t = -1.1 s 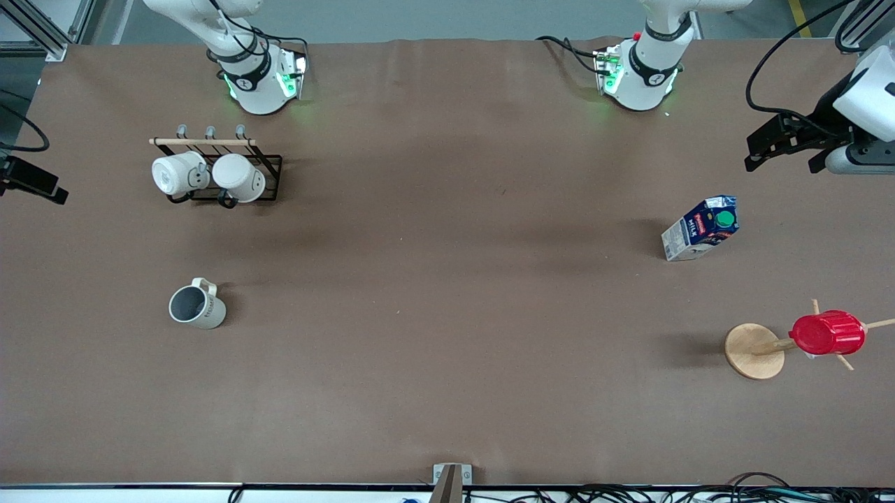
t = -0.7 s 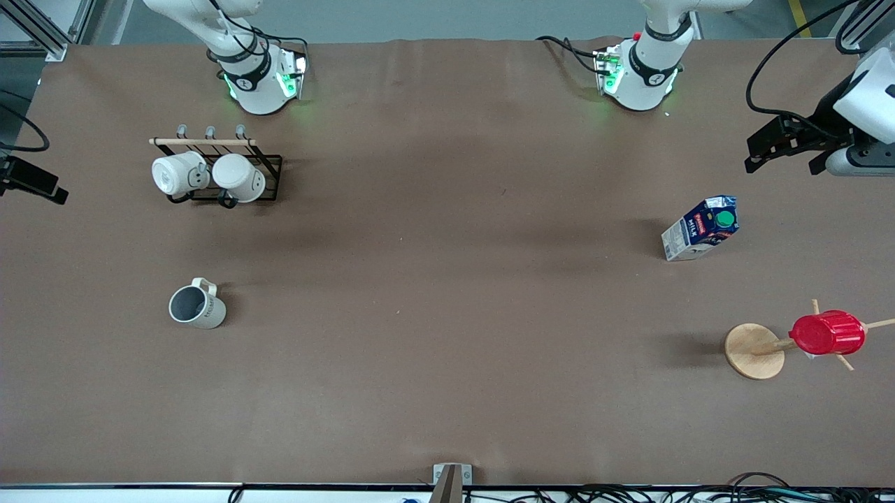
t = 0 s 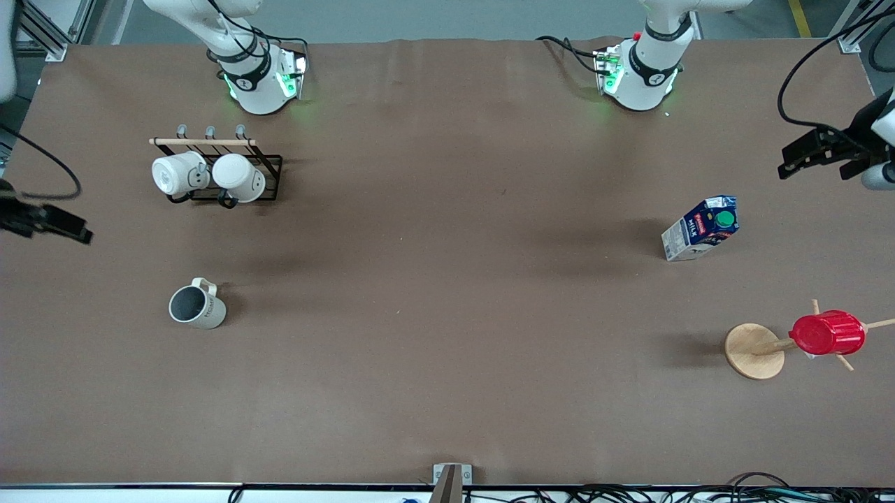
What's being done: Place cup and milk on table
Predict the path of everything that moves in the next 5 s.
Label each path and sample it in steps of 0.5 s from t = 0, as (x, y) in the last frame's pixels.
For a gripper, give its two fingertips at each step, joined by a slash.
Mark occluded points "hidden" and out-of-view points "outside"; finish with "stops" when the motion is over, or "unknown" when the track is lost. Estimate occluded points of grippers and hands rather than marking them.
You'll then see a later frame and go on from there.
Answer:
grey mug: (197, 305) (197, 305) (197, 305) (197, 305) (197, 305) (271, 289) (346, 275) (409, 270) (436, 264) (436, 266) (431, 272)
blue and white milk carton: (701, 228) (701, 228) (701, 228) (701, 228) (701, 228) (709, 234) (710, 241) (623, 259) (535, 271) (493, 267) (481, 258)
robot's left gripper: (782, 174)/(840, 174) (750, 203)/(800, 202) (716, 217)/(759, 216) (705, 223)/(747, 222) (702, 222)/(739, 220) (714, 227)/(732, 226) (732, 233)/(752, 232) (624, 253)/(644, 252) (542, 266)/(561, 265) (493, 264)/(511, 262) (482, 258)/(500, 255)
robot's right gripper: (33, 230)/(86, 236) (119, 290)/(162, 292) (150, 308)/(189, 307) (163, 311)/(193, 311) (179, 311)/(181, 311) (220, 300)/(222, 299) (329, 278)/(331, 278) (394, 274)/(395, 274) (420, 268)/(423, 267) (398, 275)/(423, 275) (272, 264)/(319, 278)

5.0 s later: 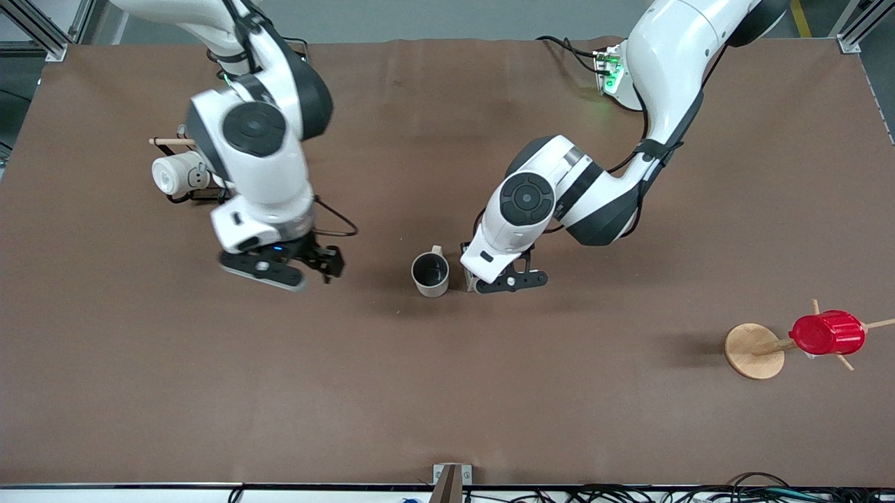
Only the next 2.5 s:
robot's left gripper: (483, 258)/(500, 256) (465, 254)/(505, 252) (502, 238)/(551, 234) (604, 216)/(657, 214) (698, 194)/(751, 190) (736, 172)/(795, 170)
robot's right gripper: (280, 265)/(326, 278) (139, 257)/(191, 271) (34, 193)/(91, 202) (22, 184)/(82, 192) stops

